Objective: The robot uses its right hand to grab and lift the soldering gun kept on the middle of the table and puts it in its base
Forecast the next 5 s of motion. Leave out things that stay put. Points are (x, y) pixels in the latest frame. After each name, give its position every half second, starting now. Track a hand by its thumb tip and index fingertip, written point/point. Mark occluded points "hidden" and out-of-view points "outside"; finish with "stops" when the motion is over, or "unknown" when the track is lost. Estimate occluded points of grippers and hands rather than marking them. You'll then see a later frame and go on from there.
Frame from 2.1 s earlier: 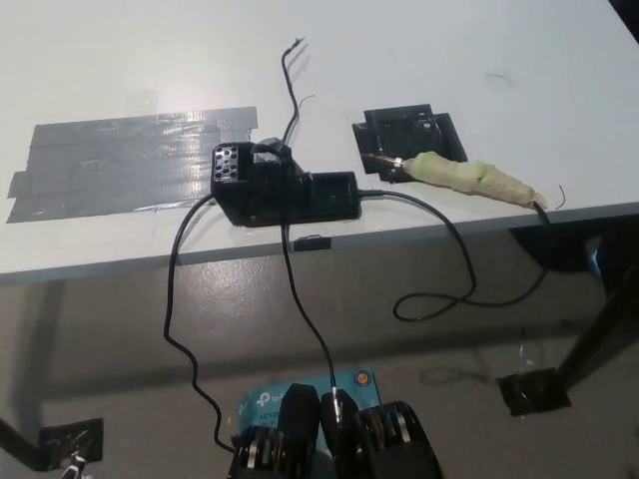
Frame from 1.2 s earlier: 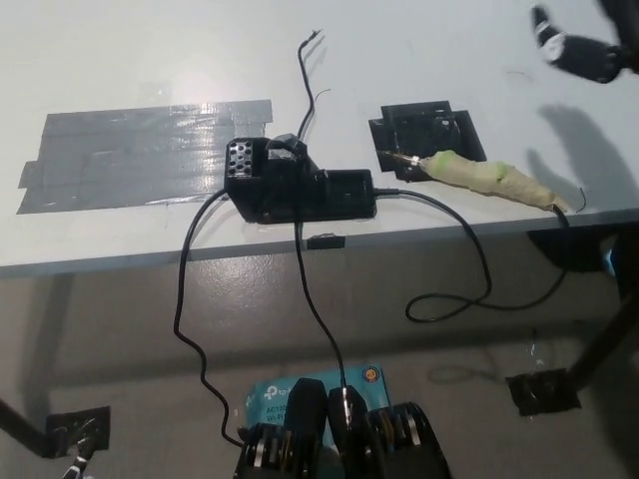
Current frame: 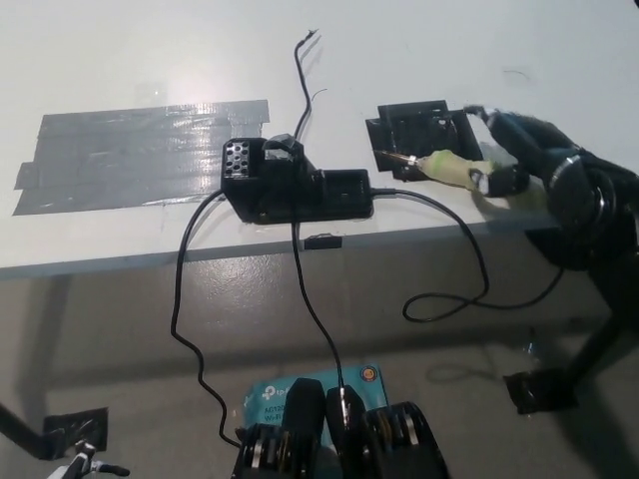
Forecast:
soldering iron with yellow taped handle: (481, 177) (472, 176) (472, 177) (462, 179) (463, 184) (466, 180) (468, 177) (471, 180) (475, 180) (498, 161) (496, 121)
right robot hand: (474, 174)/(466, 109) (469, 201)/(465, 131) (459, 200)/(456, 148) (467, 204)/(469, 161) (459, 207)/(463, 161) (472, 199)/(476, 164) (474, 185)/(473, 157) (478, 189)/(476, 162) (483, 191)/(480, 165) (504, 172)/(503, 146) (506, 137)/(502, 108)
left robot hand: (129, 472)/(93, 434) (141, 475)/(116, 428) (148, 471)/(123, 425) (159, 463)/(134, 419) (161, 461)/(135, 416) (171, 461)/(145, 413) (172, 460)/(146, 413) (174, 461)/(147, 415) (173, 464)/(147, 418) (171, 467)/(145, 421) (167, 472)/(142, 423)

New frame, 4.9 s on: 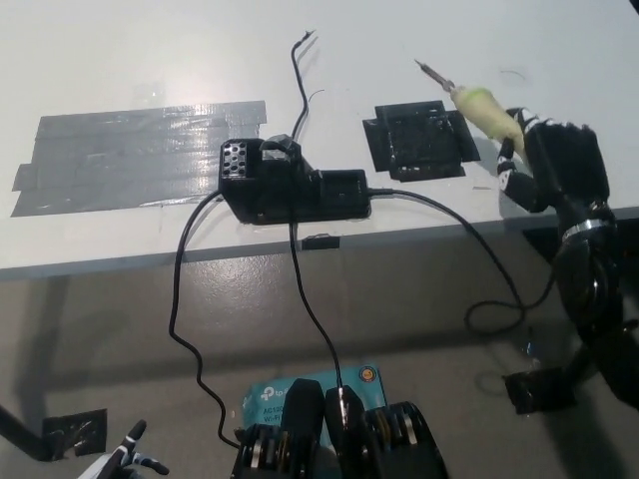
soldering iron with yellow taped handle: (499, 126) (484, 101) (462, 109) (431, 102) (405, 118) (402, 127) (404, 131) (404, 129) (396, 123) stops
right robot hand: (508, 142)/(506, 114) (498, 117)/(486, 87) (490, 126)/(465, 95) (468, 114)/(432, 84) (450, 127)/(402, 101) (433, 132)/(388, 109) (436, 135)/(397, 112) (433, 134)/(396, 112) (424, 128)/(389, 108) stops

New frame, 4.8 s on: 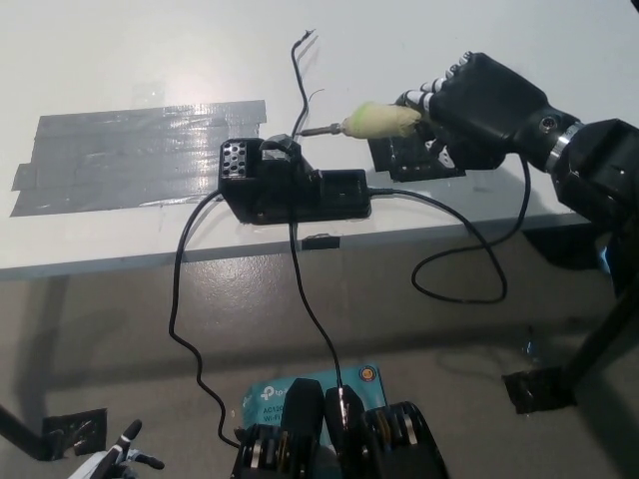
soldering iron with yellow taped handle: (393, 121) (392, 118) (392, 136) (391, 142) (385, 141) (378, 139) (372, 137) (370, 135) (376, 124) (378, 114) (374, 120)
right robot hand: (422, 127)/(391, 106) (422, 124)/(391, 102) (422, 142)/(392, 120) (421, 148)/(391, 126) (416, 148)/(377, 124) (407, 147)/(365, 122) (401, 144)/(365, 121) (398, 141)/(366, 120) (405, 130)/(378, 107) (408, 121)/(383, 97) (404, 127)/(378, 102)

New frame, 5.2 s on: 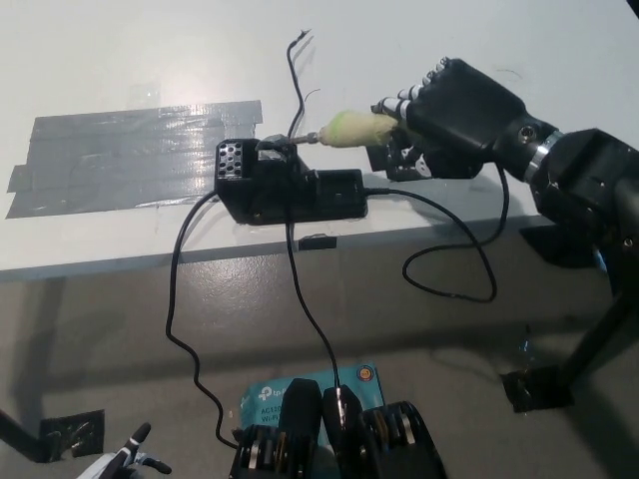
soldering iron with yellow taped handle: (370, 129) (375, 145) (362, 131) (354, 134) (342, 139) (333, 139) (328, 133) (335, 120) (368, 130) stops
right robot hand: (399, 135)/(372, 109) (404, 152)/(361, 123) (390, 137)/(361, 112) (382, 140)/(357, 116) (369, 145)/(344, 123) (359, 143)/(335, 122) (356, 142)/(323, 114) (343, 157)/(280, 101) (334, 184)/(265, 108) (356, 154)/(282, 55) (501, 256)/(465, 158)
left robot hand: (171, 471)/(148, 425) (172, 467)/(150, 420) (177, 465)/(155, 417) (184, 457)/(162, 410) (192, 453)/(171, 407) (198, 451)/(177, 404) (198, 452)/(179, 403) (196, 456)/(178, 405) (194, 461)/(175, 411) (191, 469)/(171, 419) (186, 477)/(170, 431)

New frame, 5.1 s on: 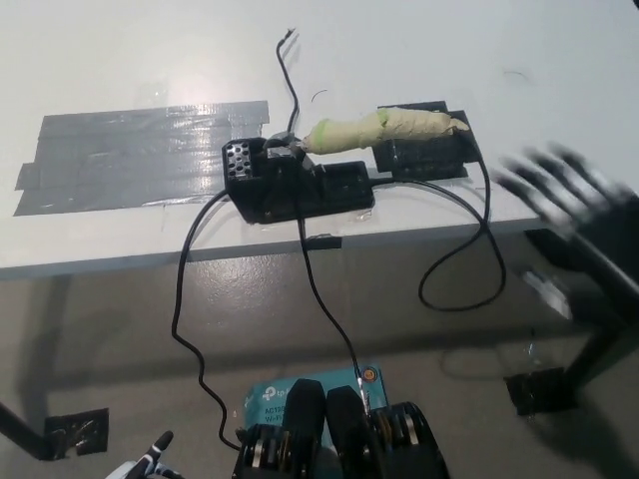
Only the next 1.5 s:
soldering iron with yellow taped handle: (368, 131) (352, 134) (361, 132) (363, 133)
black soldering iron base: (293, 183) (279, 185) (288, 185) (291, 185)
left robot hand: (186, 477)/(170, 433) (178, 477)/(161, 440) (157, 477)/(137, 437) (145, 477)/(126, 440)

